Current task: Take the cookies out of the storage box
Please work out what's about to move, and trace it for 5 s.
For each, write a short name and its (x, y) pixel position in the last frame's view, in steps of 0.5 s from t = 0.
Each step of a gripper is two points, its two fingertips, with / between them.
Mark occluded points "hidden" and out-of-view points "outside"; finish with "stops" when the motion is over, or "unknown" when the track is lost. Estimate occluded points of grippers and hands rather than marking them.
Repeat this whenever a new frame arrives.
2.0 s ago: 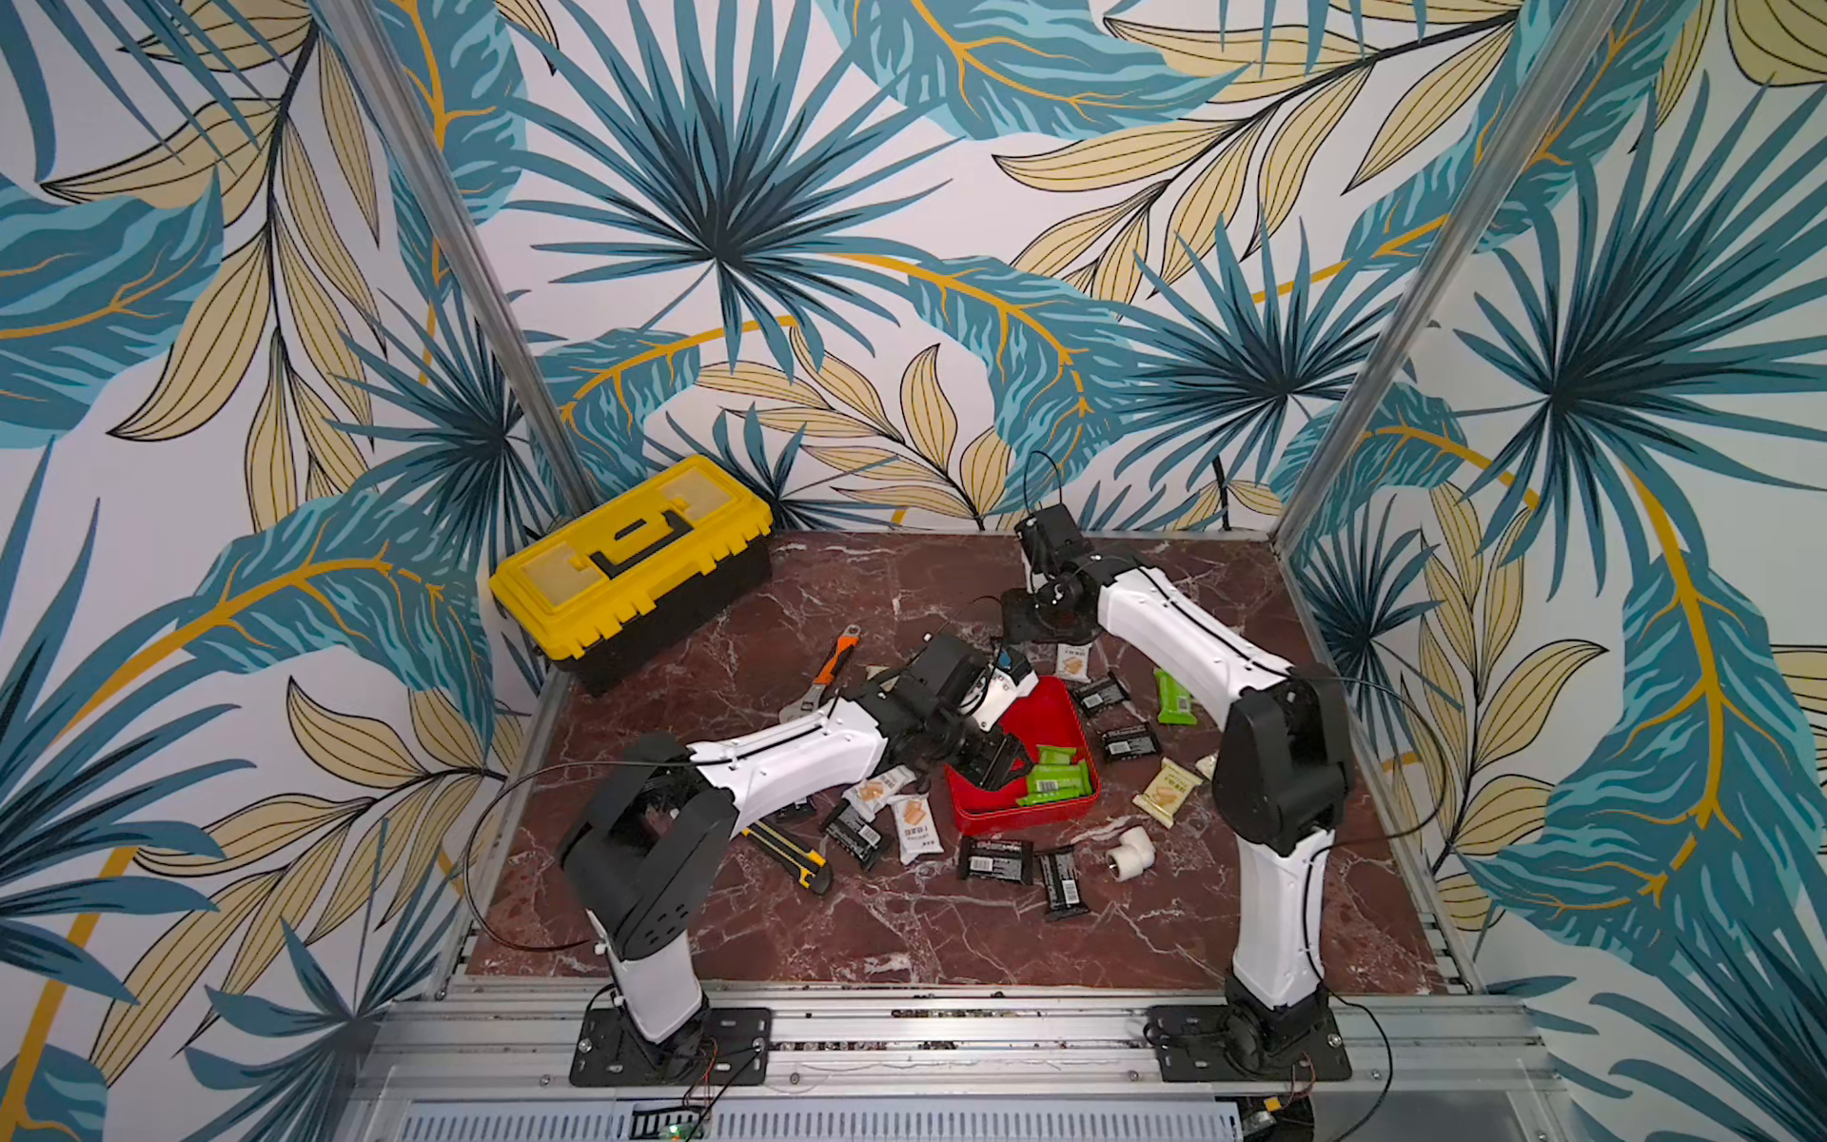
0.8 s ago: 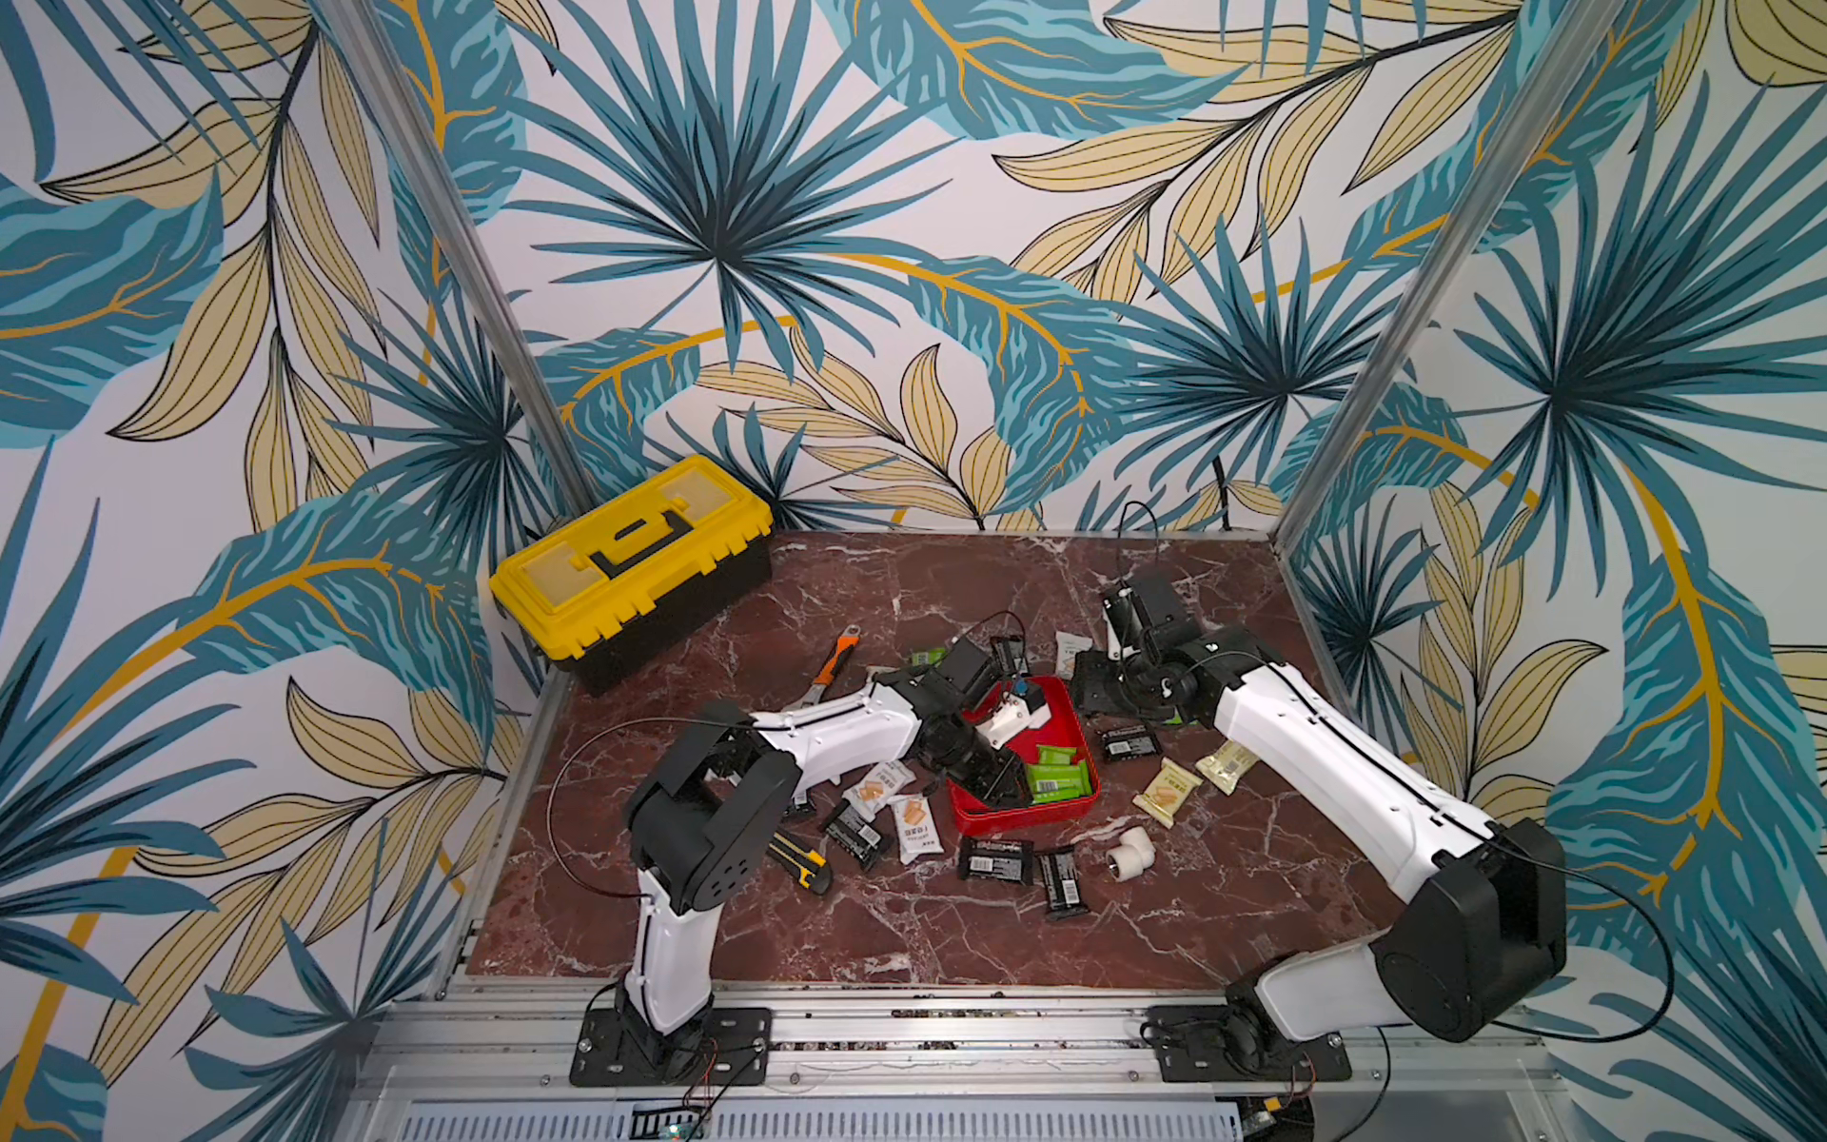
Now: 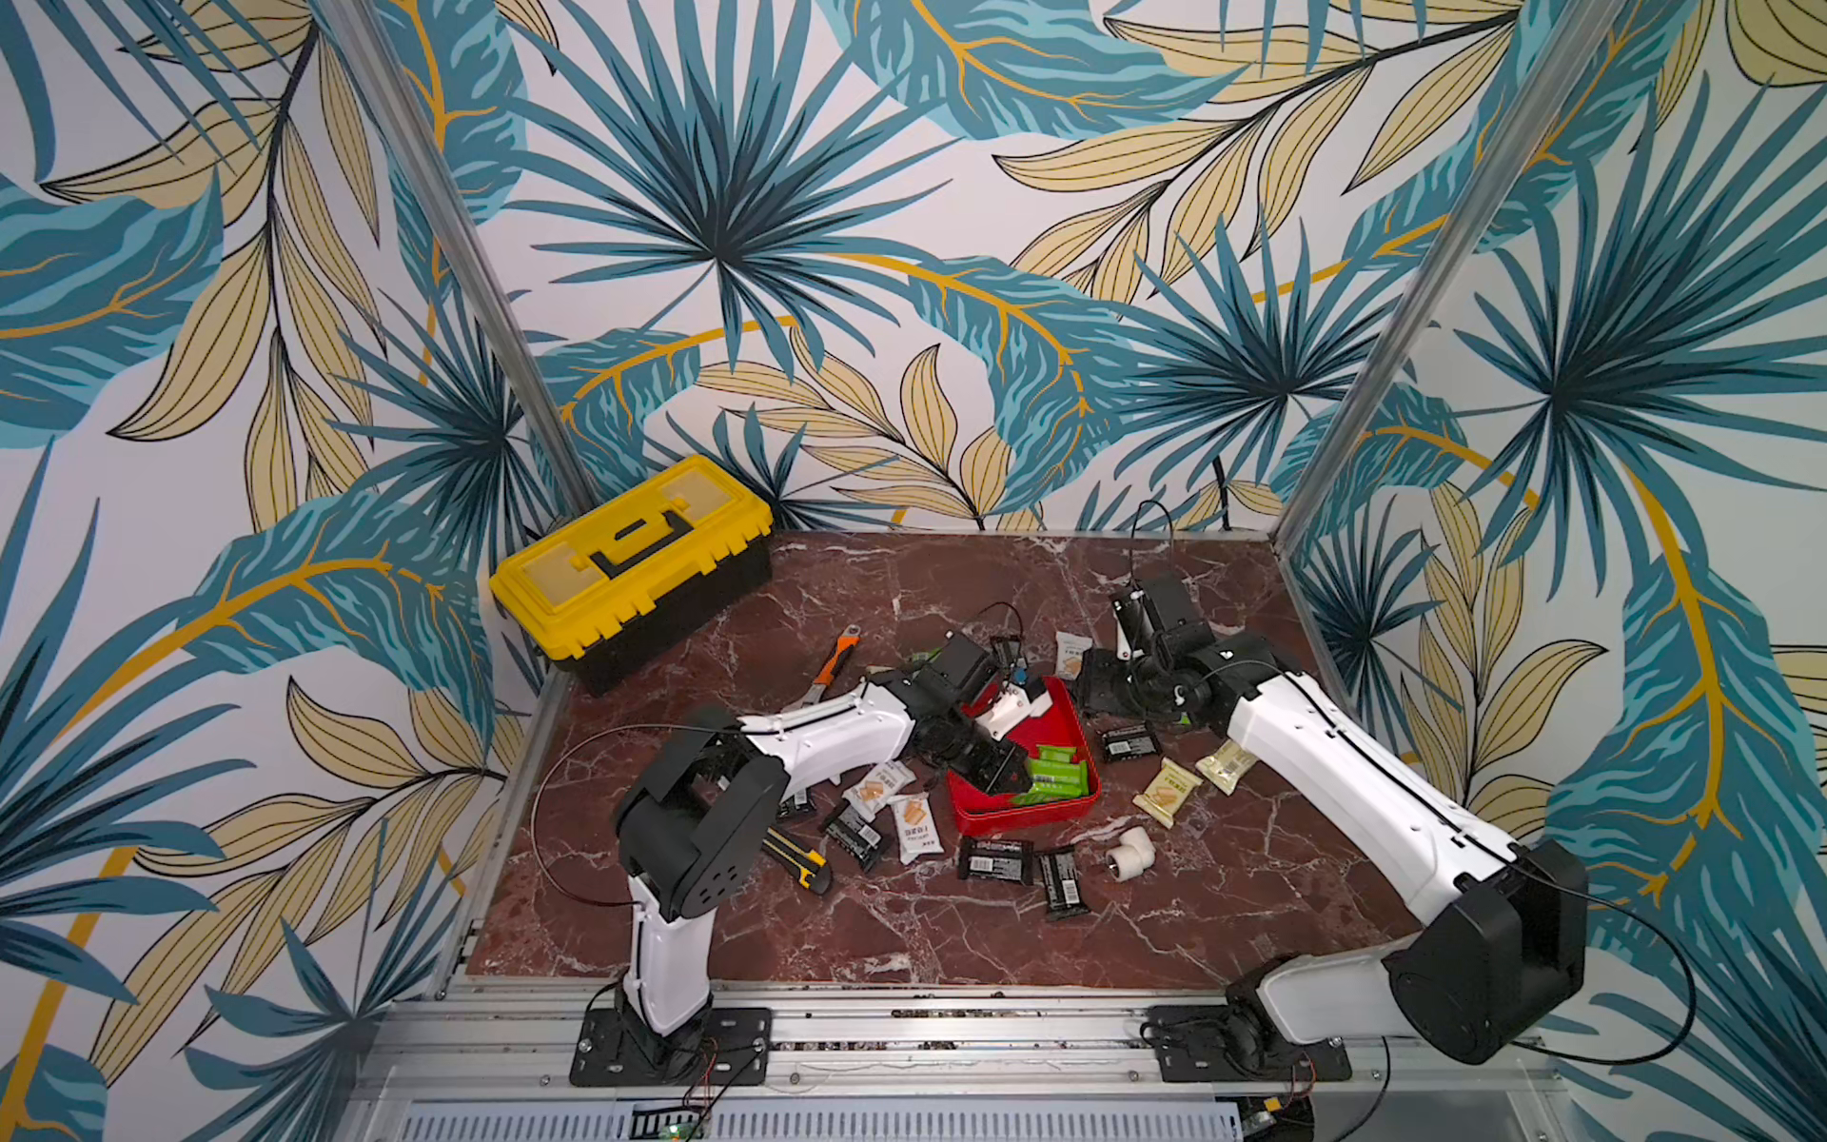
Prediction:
green cookie packet: (1036, 788) (1019, 725) hidden hidden hidden hidden hidden hidden hidden hidden hidden
left gripper: (1031, 782)/(1022, 791) (1011, 722)/(1005, 734) (889, 726)/(891, 738) (767, 730)/(776, 742) (746, 731)/(769, 746) (777, 705)/(799, 727) (800, 686)/(818, 712) (807, 683)/(824, 710) stops
right gripper: (1082, 711)/(1085, 665) (1079, 708)/(1082, 662) (1075, 704)/(1079, 660) (1071, 700)/(1077, 657) (1070, 699)/(1076, 657) (1048, 710)/(1052, 670) (1026, 729)/(1028, 693) (1014, 750)/(1015, 715) (1002, 771)/(1002, 737) (976, 748)/(979, 714) (1042, 779)/(999, 731)

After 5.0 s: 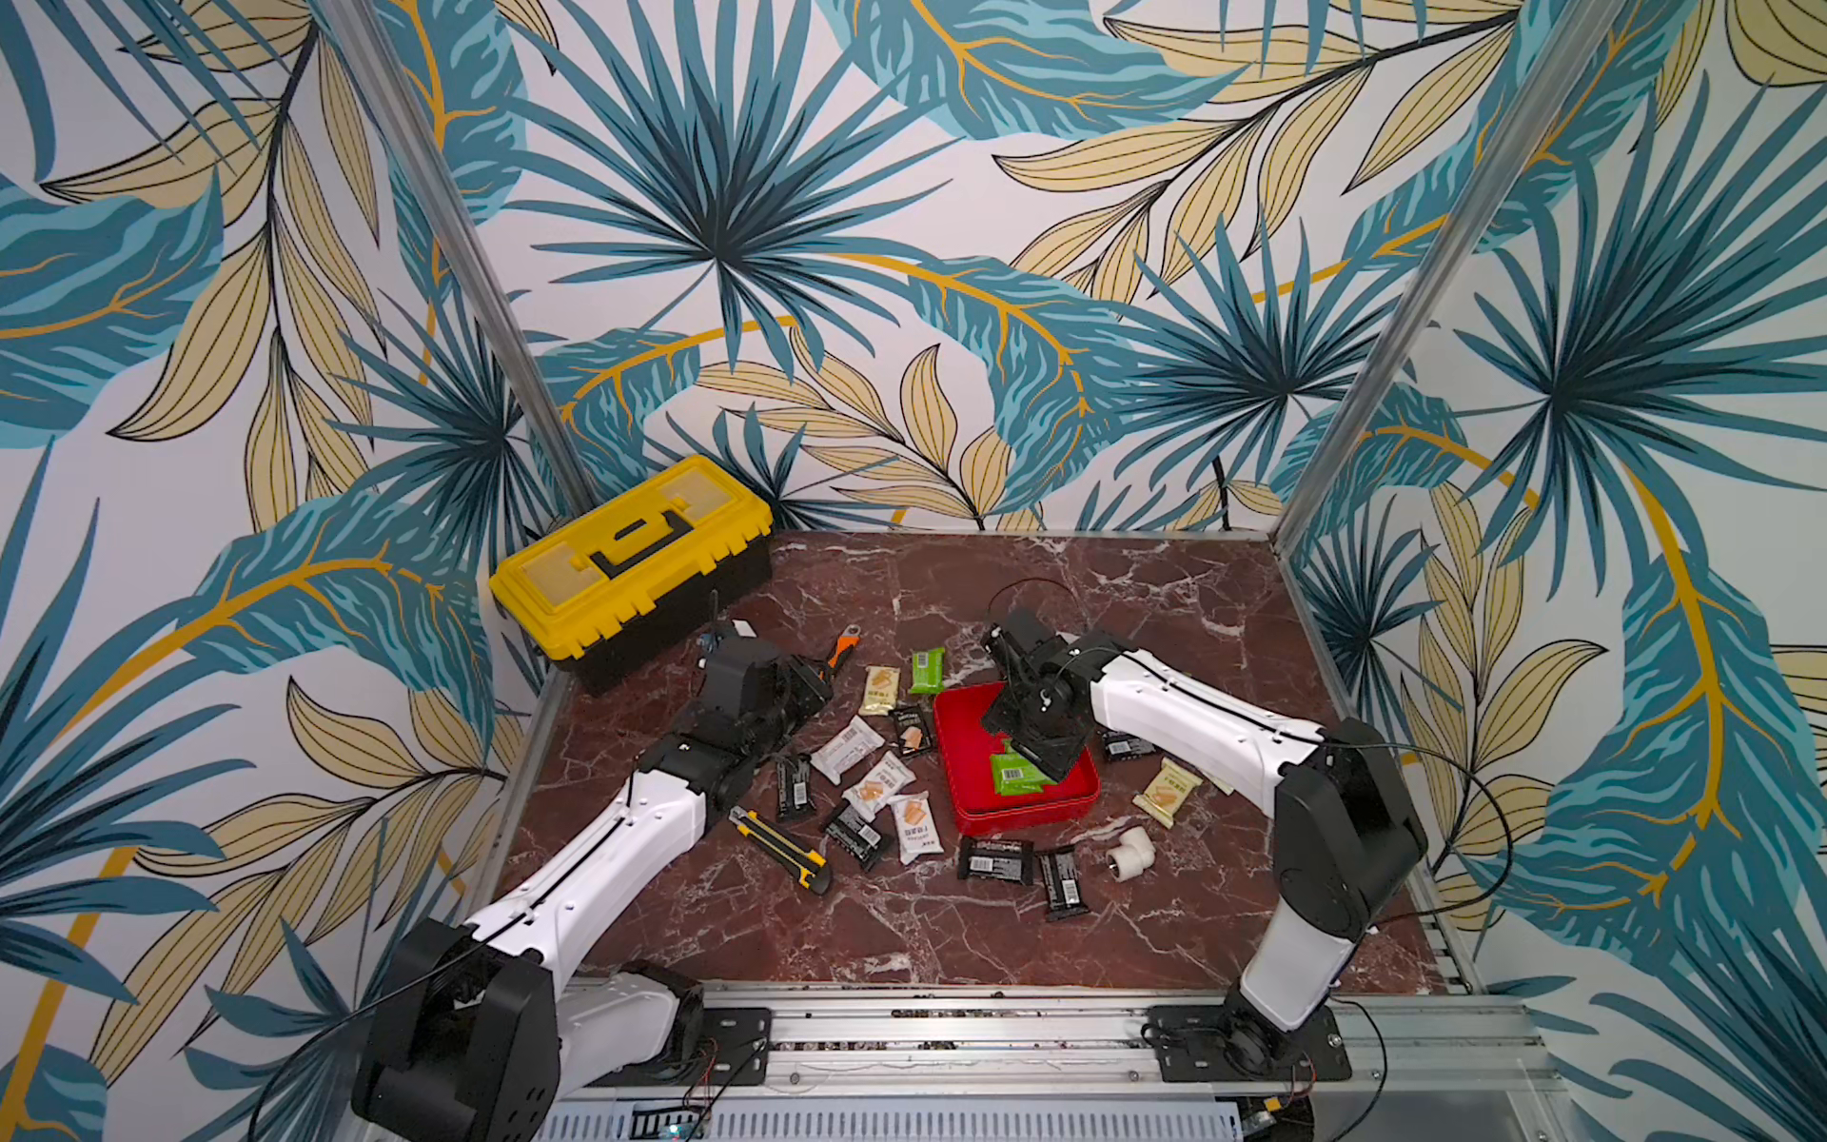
green cookie packet: hidden hidden hidden hidden hidden hidden (1051, 759) (1099, 774) (1130, 801) (1114, 794) (1116, 788)
left gripper: (808, 671)/(825, 702) (805, 677)/(822, 705) (805, 677)/(822, 705) (805, 677)/(822, 705) (805, 677)/(822, 705) (805, 677)/(822, 705) (829, 680)/(844, 712) (883, 690)/(890, 731) (919, 699)/(916, 748) stops
right gripper: (1042, 779)/(999, 731) (1036, 791)/(999, 742) (1041, 794)/(1013, 755) (1044, 796)/(1026, 767) (1041, 791)/(1029, 770) (1040, 781)/(1029, 762) (1061, 765)/(1053, 749) (1108, 771)/(1104, 757) (1139, 798)/(1133, 784) (1126, 794)/(1117, 780) (1141, 772)/(1103, 745)

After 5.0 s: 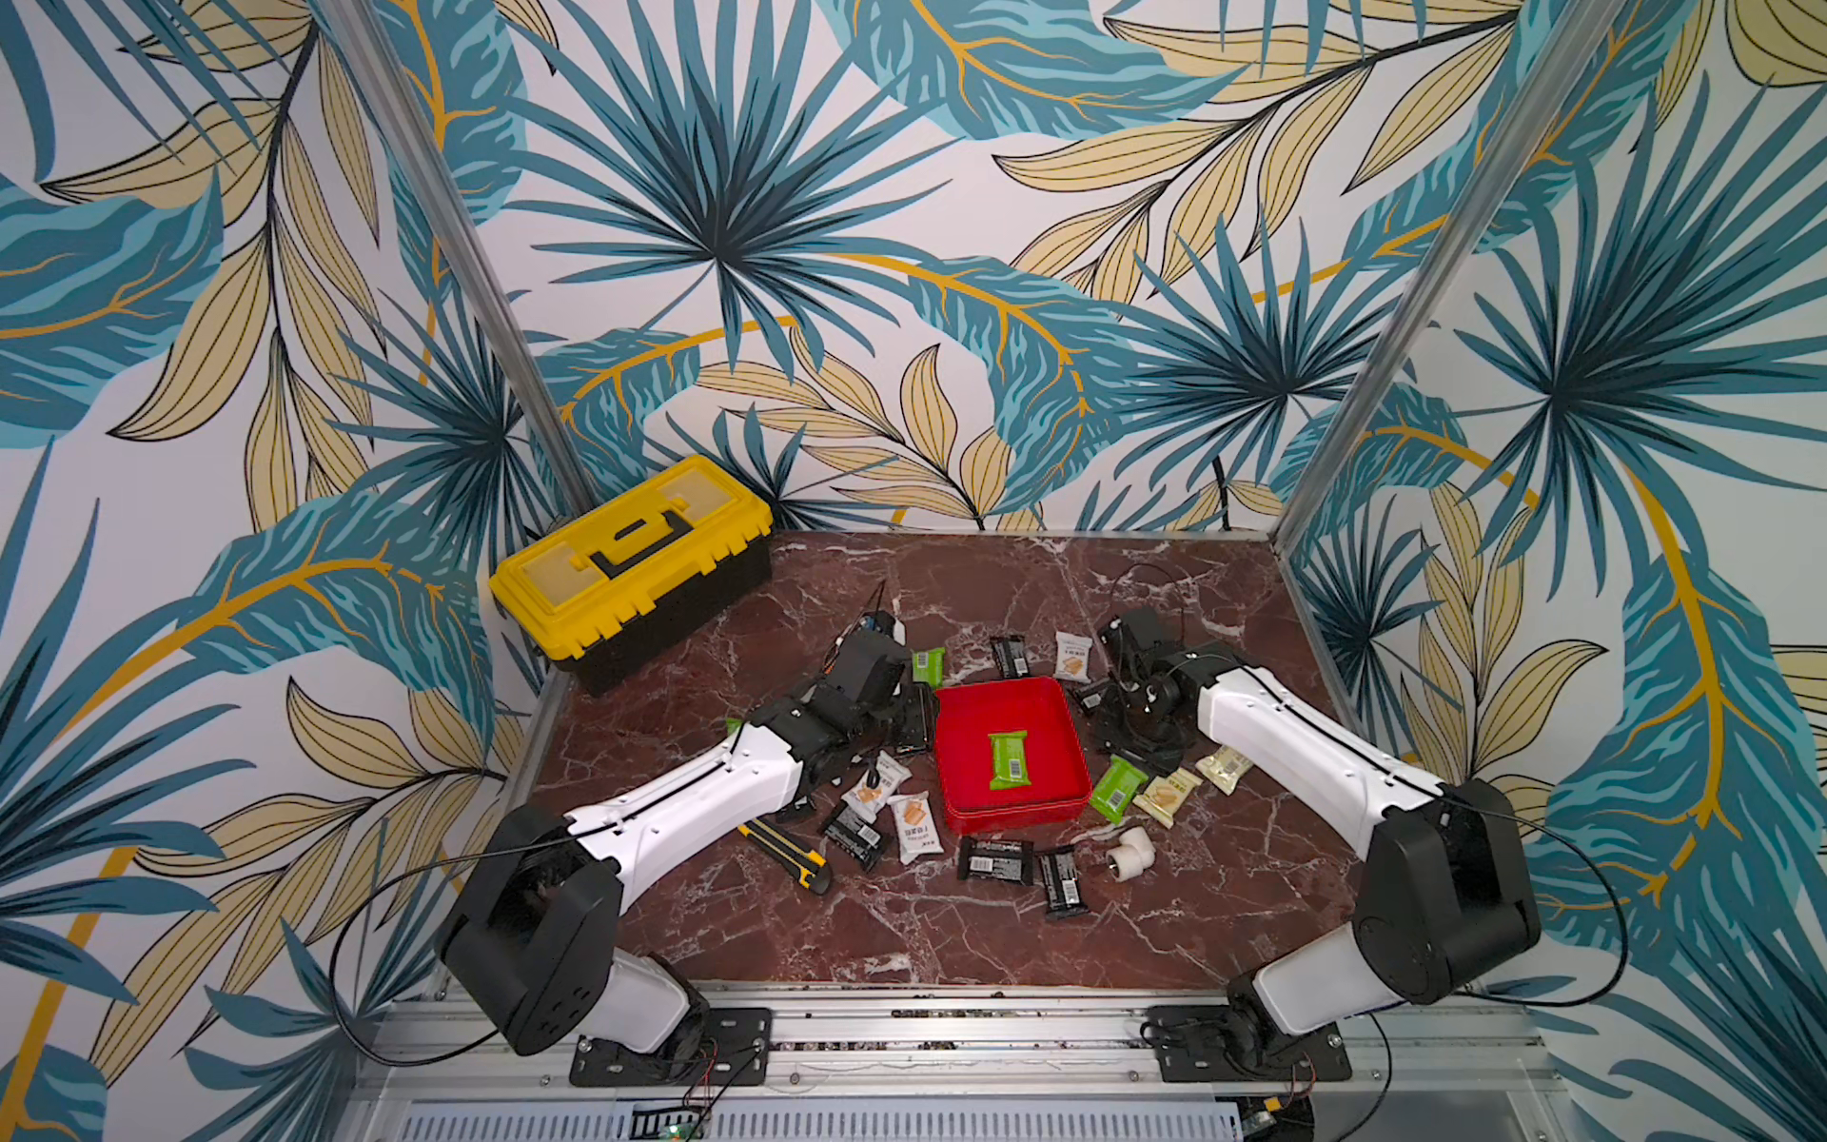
green cookie packet: (1008, 759) (1008, 759) (1008, 759) (1008, 759) (1006, 755) (1003, 747) hidden (911, 894) stops
left gripper: (922, 699)/(919, 748) (928, 697)/(922, 745) (890, 699)/(892, 743) (876, 694)/(882, 737) (860, 689)/(870, 729) (831, 686)/(849, 719) (768, 718)/(800, 740) (733, 737)/(772, 755) (735, 730)/(775, 747) (739, 706)/(782, 722) (705, 690)/(747, 688)
right gripper: (1142, 771)/(1102, 742) (1031, 768)/(996, 751) (1023, 765)/(981, 761) (1022, 765)/(982, 765) (1011, 759)/(988, 759) (1006, 752)/(988, 752) (949, 862)/(934, 848) (920, 897)/(903, 886) (931, 892)/(892, 866) (1049, 760)/(1043, 722) (1160, 723)/(1194, 709)

